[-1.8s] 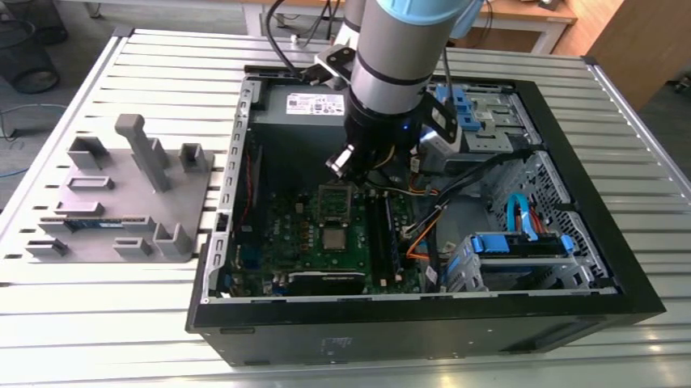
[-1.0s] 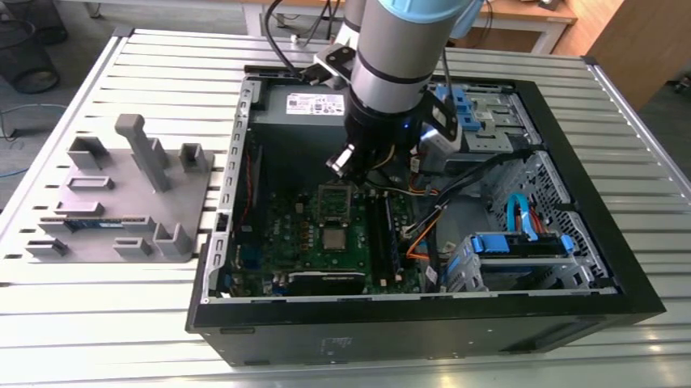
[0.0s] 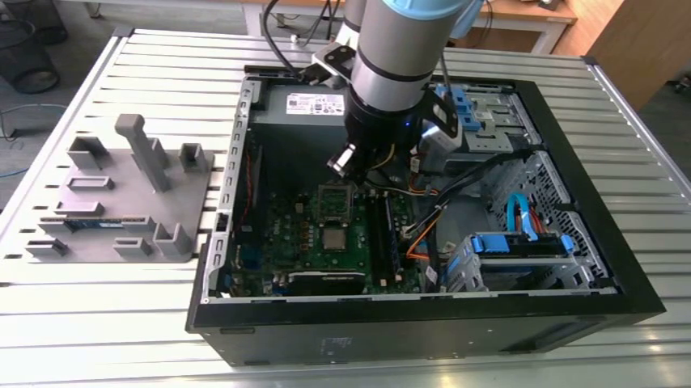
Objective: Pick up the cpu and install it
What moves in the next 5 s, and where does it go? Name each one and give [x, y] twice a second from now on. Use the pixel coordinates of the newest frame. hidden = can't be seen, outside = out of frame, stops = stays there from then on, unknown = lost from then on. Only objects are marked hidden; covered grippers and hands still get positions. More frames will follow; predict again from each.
metal CPU socket load plate: [335, 204] [334, 204] [334, 204] [334, 204] [334, 204] [334, 205] [334, 217] [334, 235] stops

